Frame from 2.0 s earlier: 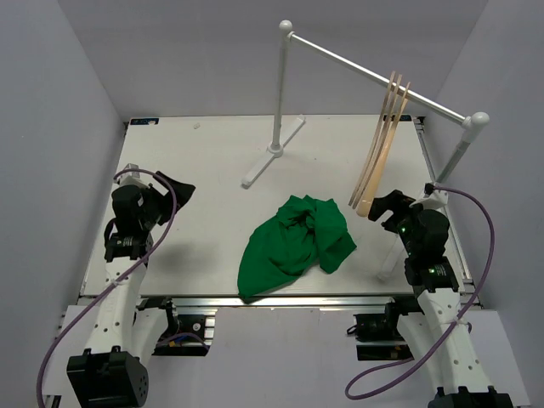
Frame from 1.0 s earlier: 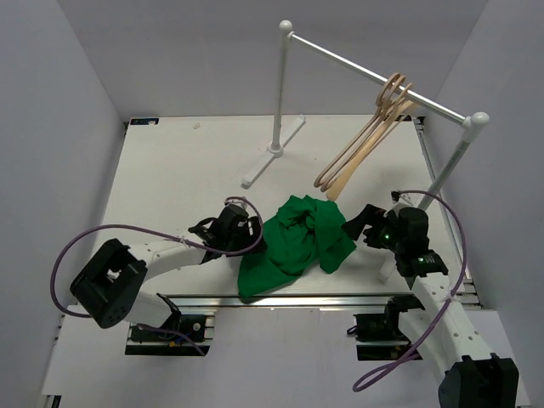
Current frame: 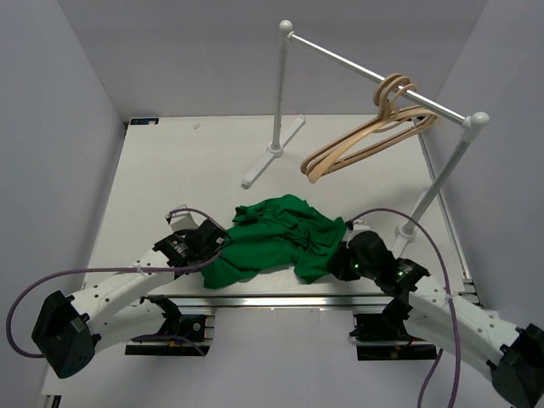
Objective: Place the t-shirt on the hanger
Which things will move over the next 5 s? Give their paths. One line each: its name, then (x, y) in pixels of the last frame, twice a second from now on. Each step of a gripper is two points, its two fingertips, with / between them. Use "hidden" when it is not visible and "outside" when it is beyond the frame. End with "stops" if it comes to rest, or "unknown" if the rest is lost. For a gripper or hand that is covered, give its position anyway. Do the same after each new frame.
green t-shirt: (275, 241) (269, 244) (269, 244) (263, 227) (237, 156) (212, 133) (205, 203) (200, 205) (196, 204) (194, 199) (191, 201)
beige hanger: (366, 136) (370, 133) (375, 130) (376, 129) (368, 132) (362, 136) (359, 138) (367, 141) (373, 142) (373, 139) (375, 138)
second beige hanger: (369, 138) (374, 135) (378, 131) (378, 130) (372, 134) (367, 138) (366, 142) (375, 145) (381, 146) stops
light wooden hanger: (375, 142) (380, 138) (384, 134) (386, 133) (379, 138) (375, 142) (374, 148) (381, 152) (388, 153) (394, 152) (398, 151)
robot's left gripper: (201, 251)/(201, 251) (195, 260)/(195, 260) (195, 261)/(195, 261) (195, 245)/(195, 245) (169, 136)/(169, 136) (83, 106)/(83, 106) (131, 108)/(131, 108) (131, 173)/(153, 158) (151, 232)/(170, 213) (149, 219)/(168, 203) (142, 214)/(163, 199)
robot's right gripper: (328, 269)/(331, 268) (274, 263)/(298, 247) (254, 206)/(278, 196) (273, 205)/(273, 205) (289, 88)/(289, 88) (329, 69)/(329, 69) (272, 113)/(272, 113) (241, 172)/(265, 159) (234, 219)/(254, 205) (229, 241)/(246, 226) (220, 279)/(232, 260)

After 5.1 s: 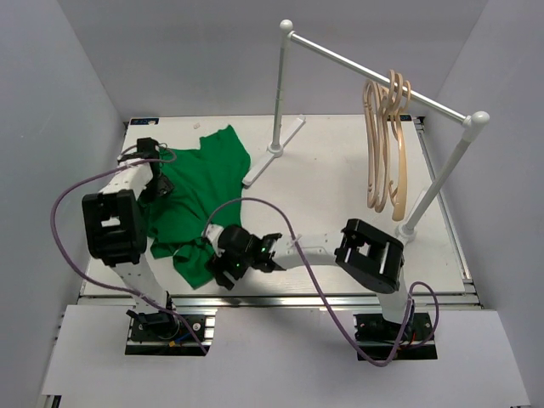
green t-shirt: (190, 202) (194, 224) (197, 240) (208, 225) (217, 214) stops
beige hanger: (375, 138) (373, 139) (373, 139) (372, 140) (371, 141) (372, 143) (369, 142) (365, 139) (370, 139) (361, 160) (338, 196)
light wooden hanger: (399, 151) (395, 152) (392, 153) (389, 153) (388, 154) (388, 154) (388, 154) (390, 154) stops
robot's left gripper: (141, 213)/(162, 198) (145, 214)/(164, 192) (154, 235)/(172, 215) (159, 207)/(179, 193) (191, 171)/(214, 164) (162, 162)/(188, 147) (179, 207)/(203, 192) (183, 208)/(206, 193) (189, 215)/(212, 200) (191, 223)/(213, 209) (196, 243)/(220, 230)
robot's right gripper: (218, 284)/(230, 265) (216, 313)/(224, 289) (239, 229)/(253, 221) (269, 219)/(269, 219) (274, 231)/(288, 226) (268, 175)/(297, 163) (343, 123)/(378, 125) (352, 126)/(377, 127) (371, 125)/(371, 125) (370, 113)/(371, 113) (314, 172)/(315, 172)

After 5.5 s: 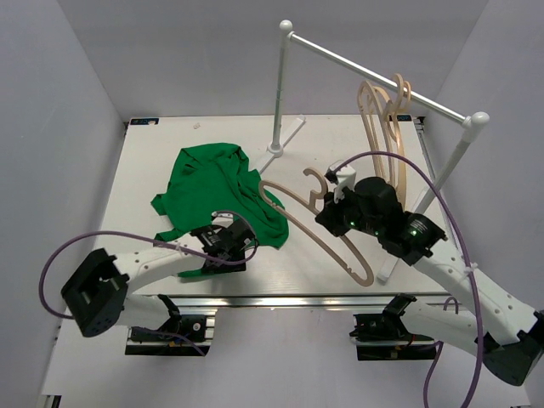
beige hanger: (316, 228) (314, 243) (309, 260) (301, 248) (298, 241) (305, 252) (305, 259) (304, 260) (297, 249) (286, 235) (281, 227)
second beige hanger: (378, 140) (378, 143) (377, 146) (374, 145) (368, 142) (366, 140) (364, 138) (370, 136) (372, 133) stops
light wooden hanger: (397, 151) (391, 152) (386, 154) (381, 152) (377, 150) (375, 146) (375, 143) (377, 140) (378, 137) stops
robot's left gripper: (213, 269)/(237, 267) (222, 260)/(222, 260) (225, 246)/(225, 246) (224, 246)/(224, 246) (221, 238)/(221, 238) (219, 237)/(219, 237) (217, 236)/(217, 236) (216, 235)/(216, 235) (217, 236)/(217, 236) (223, 234)/(223, 234) (235, 237)/(235, 237)
robot's right gripper: (316, 217)/(317, 217) (320, 232)/(321, 232) (311, 254)/(312, 253) (301, 240)/(302, 239) (299, 239)/(299, 238) (309, 247)/(309, 246) (309, 256)/(310, 255) (307, 258)/(308, 257) (299, 246)/(299, 245) (289, 235)/(289, 234) (290, 227)/(290, 226)

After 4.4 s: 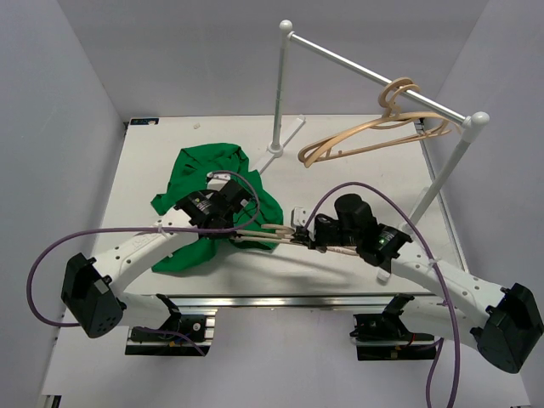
green t-shirt: (217, 209) (217, 213) (221, 221) (221, 226) (219, 220) (220, 212) (221, 208) (221, 210) (221, 210) (217, 212) (216, 213)
beige hanger: (289, 238) (279, 226) (293, 231) (279, 242) (270, 234) (274, 221) (277, 215) (277, 216) (271, 210) (256, 220) (251, 214)
robot's left gripper: (221, 232)/(221, 232) (233, 234)/(233, 234) (247, 244)/(247, 244) (266, 237)/(268, 238) (234, 205)/(262, 214) (226, 154)/(255, 174) (241, 162)/(249, 198) (236, 193)/(237, 216) (238, 212)/(238, 213) (226, 217)/(227, 219) (219, 225)/(220, 226)
robot's right gripper: (290, 238)/(290, 237) (289, 226)/(288, 225) (288, 236)/(288, 235) (274, 243)/(274, 242) (266, 233)/(265, 232) (272, 219)/(272, 218) (276, 204)/(277, 203) (276, 216)/(276, 215) (273, 209)/(276, 196) (276, 228)/(293, 209) (312, 228)/(339, 220)

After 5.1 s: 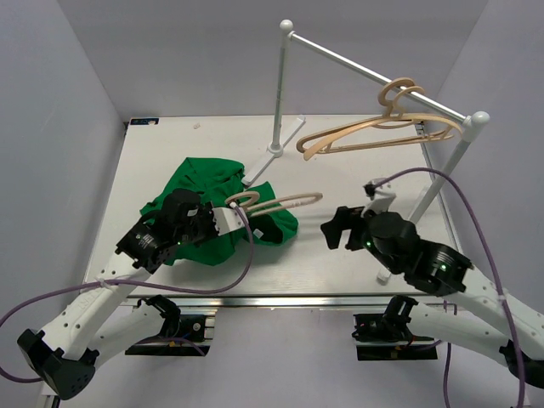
green t-shirt: (216, 213) (214, 213) (214, 213) (216, 214) (221, 218) (223, 219) (221, 226) (224, 226) (226, 226) stops
beige hanger: (250, 212) (245, 197) (244, 196) (244, 207) (244, 225) (247, 227) (250, 222) (250, 221) (250, 225) stops
second beige hanger: (377, 129) (377, 133) (375, 133) (373, 136) (369, 140) (370, 139) (380, 131) (378, 133) (374, 136) (372, 141) (371, 140)
light wooden hanger: (384, 133) (385, 138) (384, 139) (382, 142) (379, 147) (377, 144) (388, 134) (387, 136) (384, 139) (384, 142) (389, 140)
robot's left gripper: (217, 221)/(217, 223) (217, 213)/(217, 215) (219, 214)/(220, 216) (219, 223)/(219, 224) (215, 242)/(215, 243) (214, 238)/(214, 239) (222, 236)/(222, 237) stops
robot's right gripper: (321, 226)/(349, 221) (292, 243)/(318, 239) (274, 230)/(294, 227) (307, 228)/(307, 228) (333, 216)/(333, 216) (320, 212)/(320, 212) (275, 222)/(275, 222) (269, 226)/(285, 213) (285, 223)/(296, 198) (285, 230)/(287, 210) (278, 230)/(278, 224)

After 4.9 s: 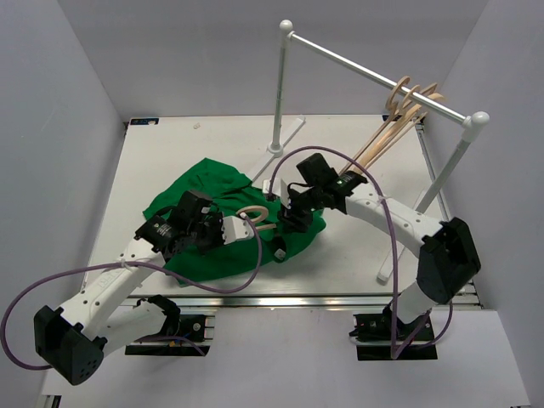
green t-shirt: (228, 226) (233, 222) (248, 218) (257, 202) (266, 187) (283, 175) (292, 188) (295, 192) (295, 192) (295, 196) (295, 199)
beige hanger: (251, 229) (257, 220) (275, 203) (279, 178) (282, 153) (294, 134) (288, 150) (285, 155) (284, 157) (281, 165) (278, 170)
second beige hanger: (372, 140) (370, 140) (382, 146) stops
light wooden hanger: (388, 140) (390, 141) (390, 154) (396, 153) (402, 153) (398, 155) (395, 155) (392, 154) stops
robot's left gripper: (224, 239)/(224, 240) (224, 231)/(224, 232) (203, 204)/(211, 223) (181, 152)/(202, 178) (187, 103)/(220, 118) (173, 142)/(202, 137) (204, 128)/(230, 133) (262, 141)/(289, 157) (253, 136)/(281, 156) (267, 132)/(294, 150) (279, 132)/(293, 142)
robot's right gripper: (283, 231)/(283, 218) (277, 229)/(277, 227) (300, 211)/(300, 209) (297, 208)/(298, 206) (294, 176)/(295, 175) (329, 109)/(332, 108) (306, 169)/(308, 168) (294, 177)/(296, 176) (293, 181)/(295, 180) (290, 184)/(292, 183) (287, 187)/(289, 186)

